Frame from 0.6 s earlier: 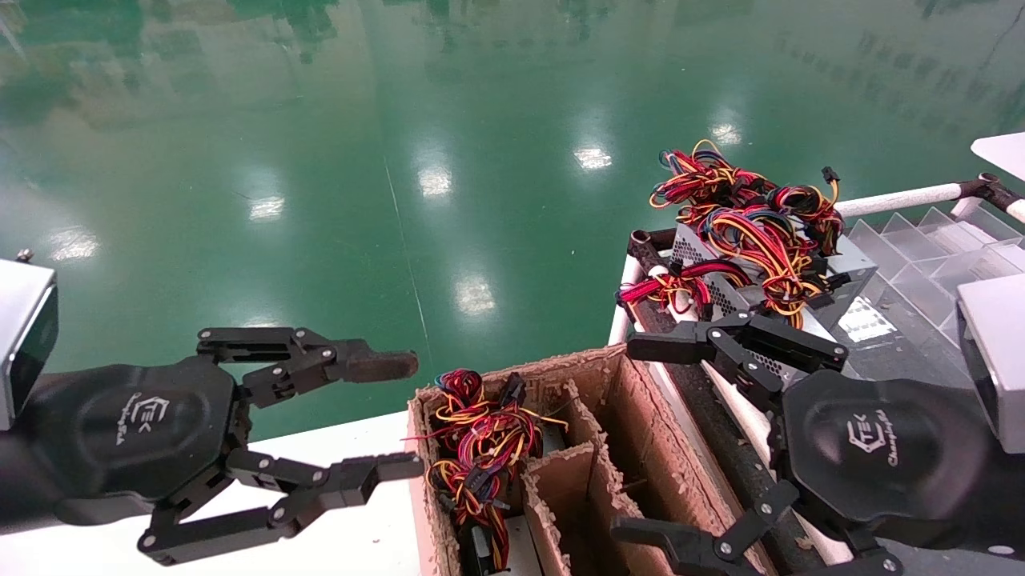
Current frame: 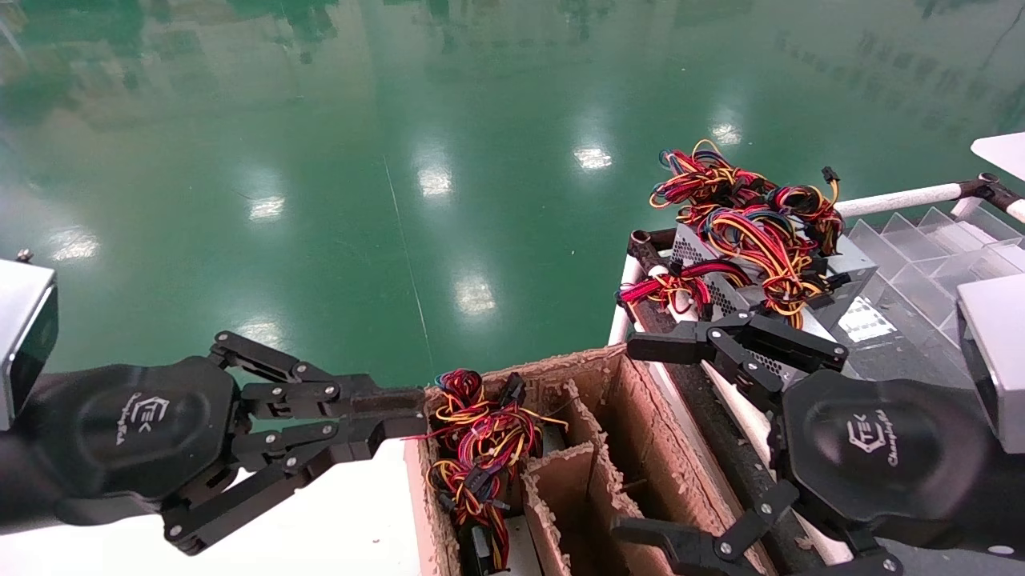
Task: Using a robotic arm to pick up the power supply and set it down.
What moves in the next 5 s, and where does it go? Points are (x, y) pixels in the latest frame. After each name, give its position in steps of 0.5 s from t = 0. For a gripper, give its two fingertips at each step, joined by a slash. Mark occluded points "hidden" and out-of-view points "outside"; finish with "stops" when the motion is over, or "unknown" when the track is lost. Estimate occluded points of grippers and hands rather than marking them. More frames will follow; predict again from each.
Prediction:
gray power supply with colored cables: (525, 435) (525, 435) (525, 435) (525, 435) (525, 435) (525, 435) (524, 434) (525, 432) (549, 392) (633, 331) (794, 269)
robot's left gripper: (427, 431)/(425, 396) (427, 417)/(427, 408) (427, 429)/(425, 397) (419, 467)/(414, 366) (403, 502)/(398, 343) (396, 514)/(392, 336) stops
robot's right gripper: (649, 531)/(652, 389) (648, 523)/(653, 385) (605, 494)/(619, 392) (552, 498)/(556, 409) (527, 485)/(528, 403) (511, 476)/(513, 409) (504, 459)/(505, 423) (504, 441)/(505, 424) (534, 357)/(537, 342) (662, 193)/(670, 177) (972, 1)/outside

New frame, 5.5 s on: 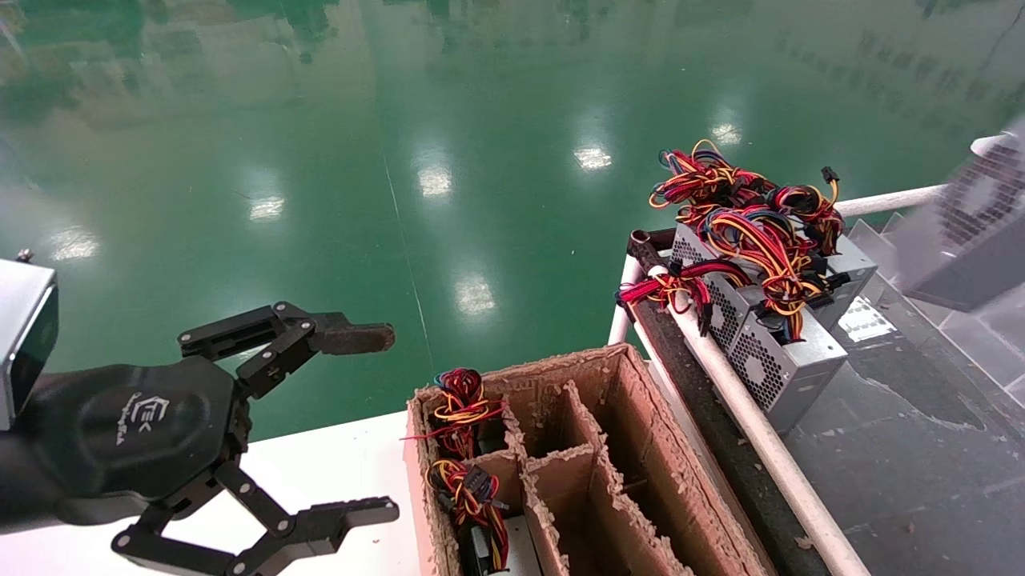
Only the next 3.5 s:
gray power supply with colored cables: (971, 227) (955, 366) (850, 318) (837, 329) (835, 335) stops
robot's right gripper: outside outside (915, 198)/(922, 192) (867, 201)/(874, 194) (881, 185)/(902, 166) (841, 201)/(886, 154) (776, 257)/(822, 183) (715, 340)/(746, 245)

